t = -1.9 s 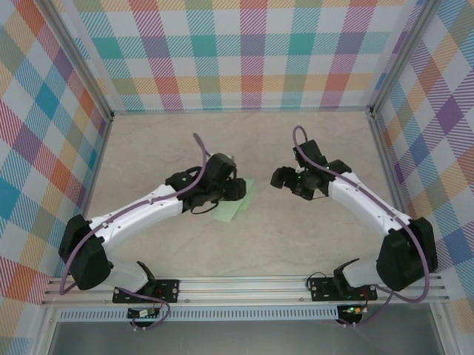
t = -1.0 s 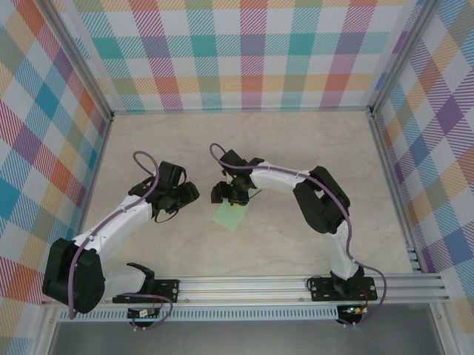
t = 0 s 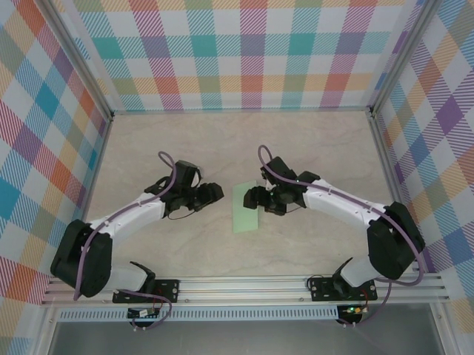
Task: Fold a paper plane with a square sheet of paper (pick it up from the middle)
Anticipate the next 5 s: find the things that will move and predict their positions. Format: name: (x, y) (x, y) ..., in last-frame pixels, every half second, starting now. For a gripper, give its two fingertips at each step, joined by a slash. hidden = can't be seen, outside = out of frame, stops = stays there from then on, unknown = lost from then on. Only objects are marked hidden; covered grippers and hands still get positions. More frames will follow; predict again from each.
robot's left gripper: (212, 201)/(222, 195) (227, 200)/(236, 196) (226, 200)/(236, 196) (231, 200)/(239, 196) (236, 205)/(243, 202) (236, 208)/(242, 205) (224, 201)/(230, 198) (222, 217)/(226, 215) (232, 220)/(235, 218) (236, 225)/(239, 224) (238, 227)/(240, 226)
robot's right gripper: (247, 205)/(264, 209) (254, 222)/(267, 230) (255, 226)/(260, 229) (259, 228)/(259, 228) (255, 224)/(255, 224) (248, 217)/(248, 217) (243, 214)/(243, 214) (238, 211)/(238, 211) stops

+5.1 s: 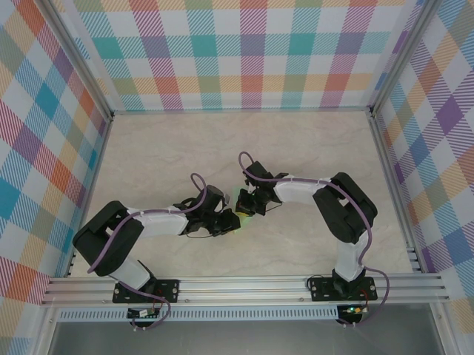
robot's right gripper: (237, 212)/(238, 213) (237, 213)/(238, 213) (237, 213)/(238, 213) (235, 211)/(238, 212) (245, 205)/(247, 206) (241, 222)/(242, 222) (241, 223)/(242, 223) (247, 214)/(248, 214) (256, 197)/(257, 198) (240, 214)/(241, 215) (252, 207)/(252, 207)

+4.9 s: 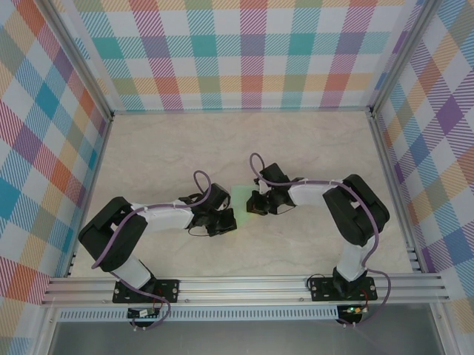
robot's left gripper: (234, 229)/(234, 229) (234, 229)/(234, 229) (233, 229)/(233, 229) (241, 218)/(242, 218) (237, 223)/(238, 223) (234, 229)/(235, 228) (224, 238)/(226, 237) (230, 226)/(231, 225) stops
robot's right gripper: (248, 211)/(248, 211) (250, 202)/(251, 202) (244, 216)/(245, 216) (244, 215)/(245, 216) (244, 215)/(244, 216) (244, 216)/(244, 216) (243, 216)/(244, 216) (243, 213)/(243, 213) (241, 212)/(242, 213) (235, 219)/(236, 219) (247, 210)/(248, 211)

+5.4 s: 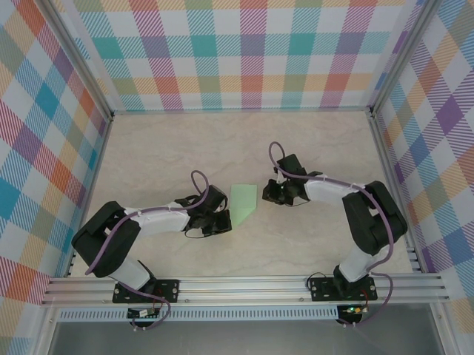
light green paper sheet: (241, 203) (241, 203) (241, 203) (241, 203) (241, 201) (253, 198) (254, 202) (255, 207) (257, 210) stops
robot's left gripper: (229, 229)/(229, 228) (230, 216)/(234, 215) (229, 213)/(233, 212) (226, 216)/(229, 216) (225, 215)/(231, 214) (210, 201)/(227, 198) (213, 206)/(230, 208) (228, 209)/(242, 217) (238, 213)/(245, 221) (244, 214)/(247, 218) (246, 218)/(247, 220)
robot's right gripper: (264, 198)/(266, 199) (258, 204)/(267, 210) (248, 208)/(254, 212) (243, 207)/(247, 210) (246, 207)/(246, 207) (251, 200)/(251, 200) (252, 203)/(253, 204) (256, 208)/(256, 209) (255, 209)/(255, 209) (253, 209)/(254, 210) (252, 201)/(261, 210)

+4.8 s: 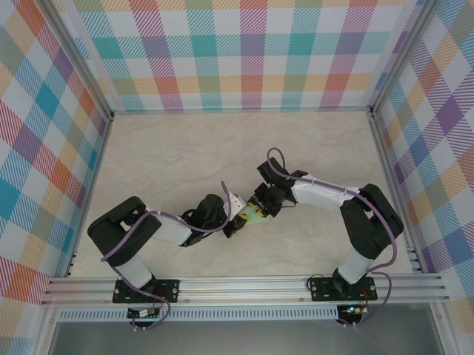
robot's left gripper: (245, 216)/(247, 218) (250, 217)/(250, 217) (256, 215)/(256, 215) (256, 218)/(256, 218) (256, 217)/(256, 217) (255, 218)/(256, 218) (248, 216)/(252, 215) (247, 215)/(251, 214) (254, 216)/(256, 216) stops
robot's right gripper: (252, 205)/(257, 211) (258, 201)/(268, 209) (258, 205)/(267, 211) stops

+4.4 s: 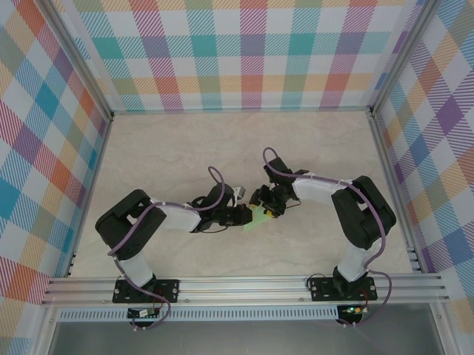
robot's right gripper: (254, 206)/(265, 213) (254, 206)/(265, 213) (257, 208)/(265, 213) (256, 209)/(265, 214) (257, 209)/(265, 214) (256, 209)/(265, 214) (257, 210)/(265, 214) (257, 209)/(265, 213) (260, 198)/(266, 201) (254, 206)/(256, 207) (258, 207)/(261, 208)

